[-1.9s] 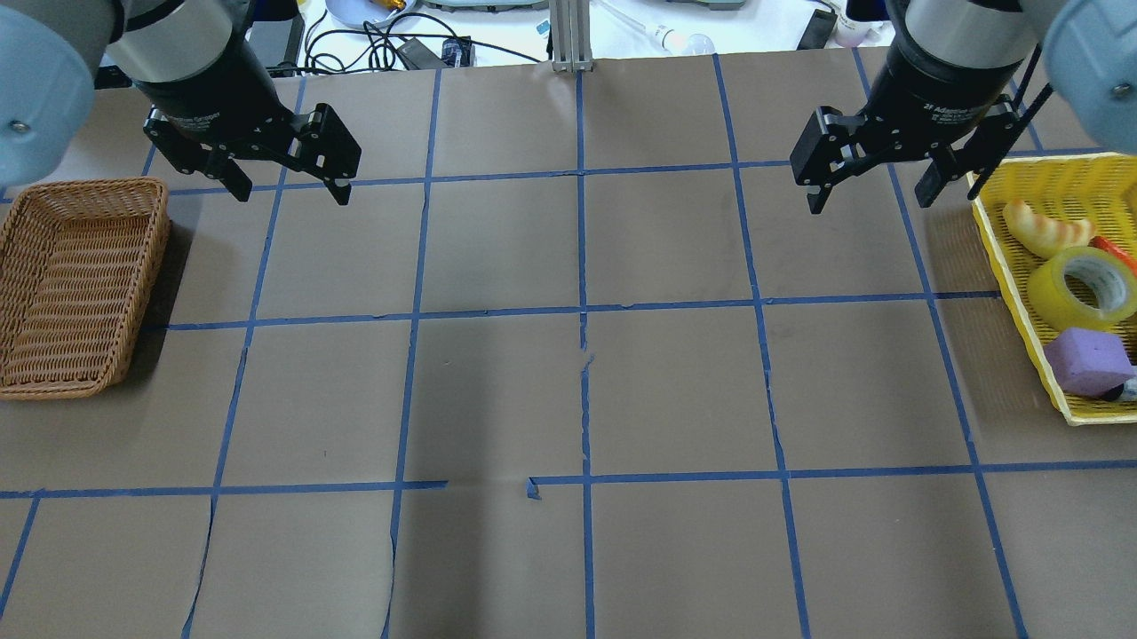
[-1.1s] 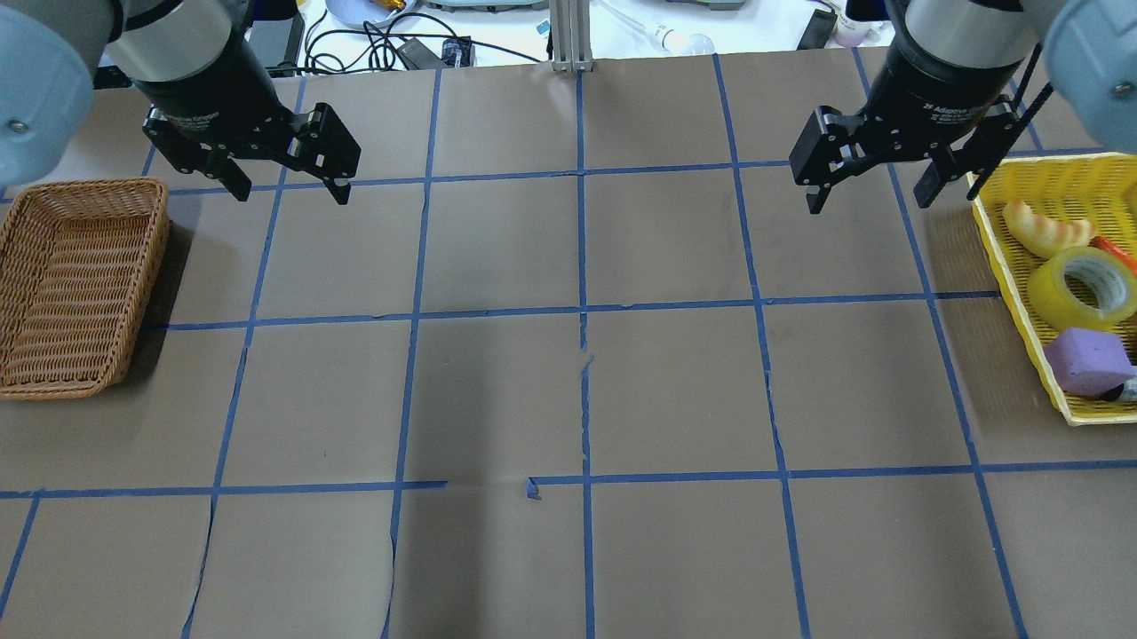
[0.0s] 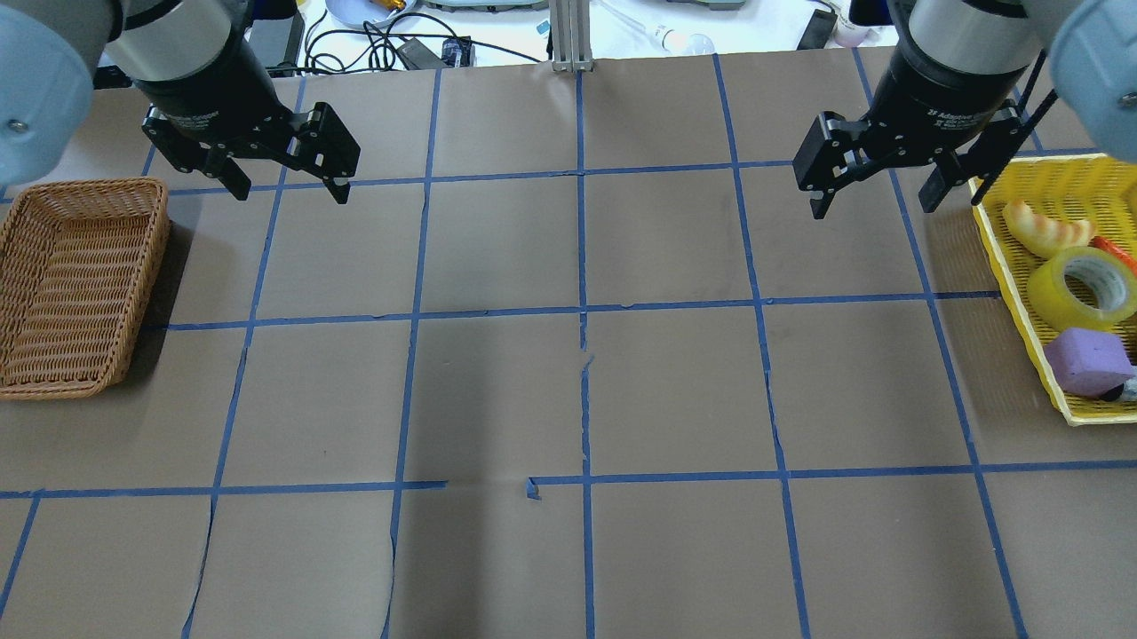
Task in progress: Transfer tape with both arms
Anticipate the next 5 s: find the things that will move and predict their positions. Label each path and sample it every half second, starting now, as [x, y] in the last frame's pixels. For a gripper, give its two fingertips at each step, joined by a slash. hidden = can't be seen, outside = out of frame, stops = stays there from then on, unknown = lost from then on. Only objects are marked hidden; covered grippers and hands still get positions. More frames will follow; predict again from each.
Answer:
yellow tape roll: [1082, 289] [1082, 289] [1082, 289] [1082, 289] [1082, 289] [1082, 289] [1082, 289] [1082, 290] [1089, 293] [1002, 270] [911, 247]
robot's right gripper: [820, 211]/[920, 205] [822, 230]/[924, 224] [824, 227]/[925, 221] [886, 183]/[986, 187] [1030, 170]/[1121, 178] [1072, 210]/outside [1049, 251]/[1125, 264] [1033, 267]/[1107, 284] [1044, 279]/[1079, 286] [1066, 259]/[1083, 262] [996, 198]/[1016, 200]

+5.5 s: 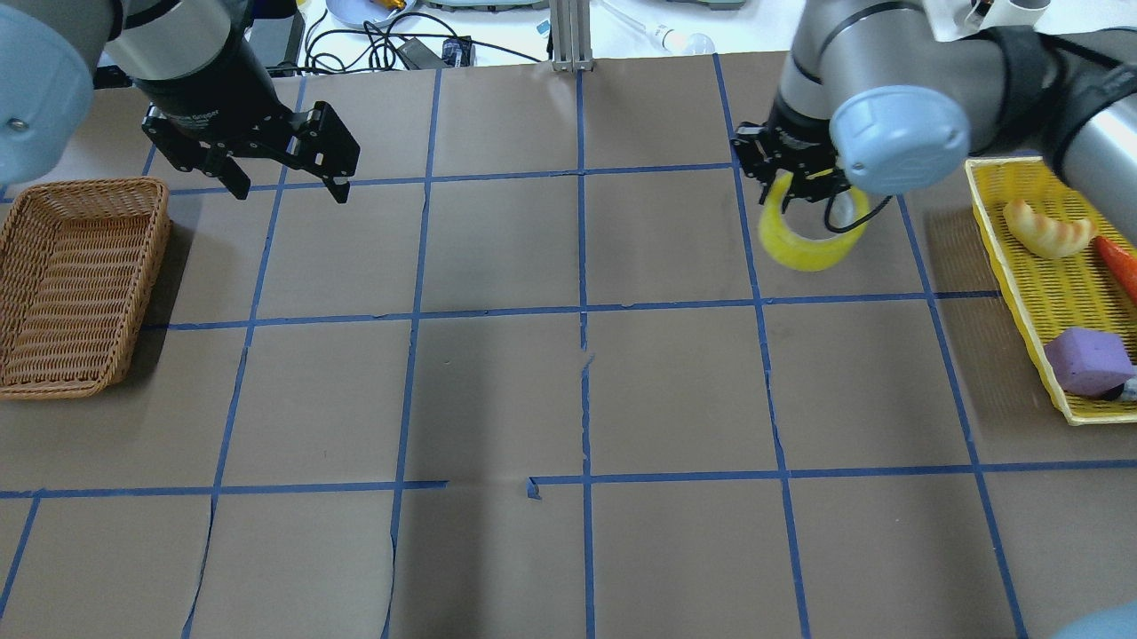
yellow tape roll: [814, 222] [660, 252] [594, 274] [576, 287] stops
robot's left gripper: [251, 194]/[342, 196] [251, 194]/[342, 196] [250, 194]/[342, 196] [250, 194]/[342, 196] [251, 195]/[342, 197] [258, 186]/[347, 188] [309, 178]/[388, 176] [389, 183]/[455, 185] [473, 218]/[536, 221] [504, 257]/[565, 263] [518, 274]/[569, 280]
robot's right gripper: [768, 199]/[784, 205] [620, 225]/[632, 233] [561, 250]/[570, 259] [548, 244]/[570, 264] [606, 171]/[663, 207] [741, 153]/[822, 174] [793, 158]/[884, 162] [794, 163]/[886, 166] [800, 194]/[896, 191] [791, 195]/[885, 189] [787, 195]/[880, 190]

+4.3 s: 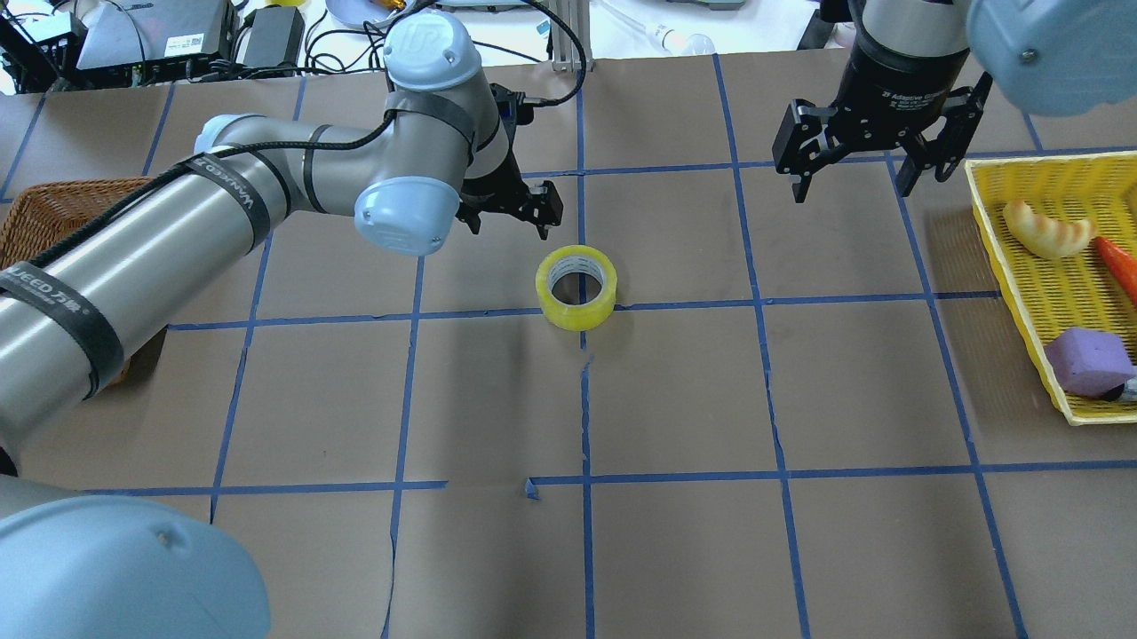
yellow tape roll: [576, 288] [576, 288] [577, 284] [573, 274] [536, 243] [379, 198] [204, 208] [53, 262] [74, 272] stops
robot's left gripper: [495, 246]/[557, 251] [513, 270]/[569, 276] [529, 277]/[563, 281] [538, 266]/[552, 267] [469, 225]/[482, 226] [253, 175]/[268, 176] [58, 209]/[72, 213] [16, 244]/[28, 249] [31, 249]/[43, 253] outside/[34, 223] [13, 161]/[75, 175]

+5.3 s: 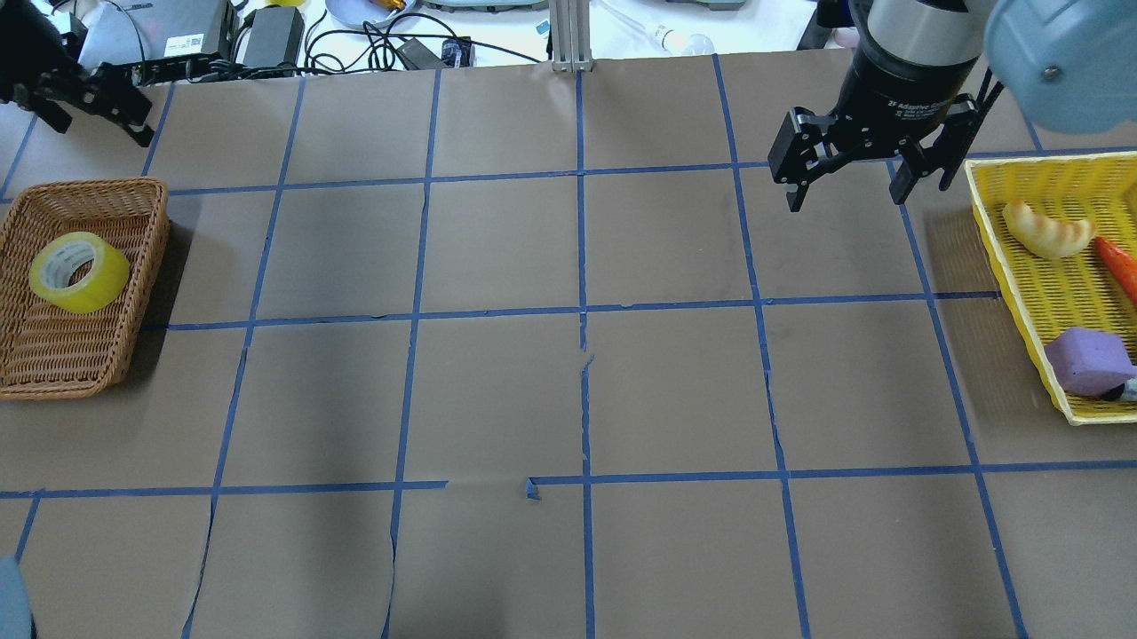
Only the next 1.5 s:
robot's left gripper: [67, 128]/[144, 140] [187, 146]/[283, 146] [223, 194]/[318, 189] [224, 186]/[319, 179]

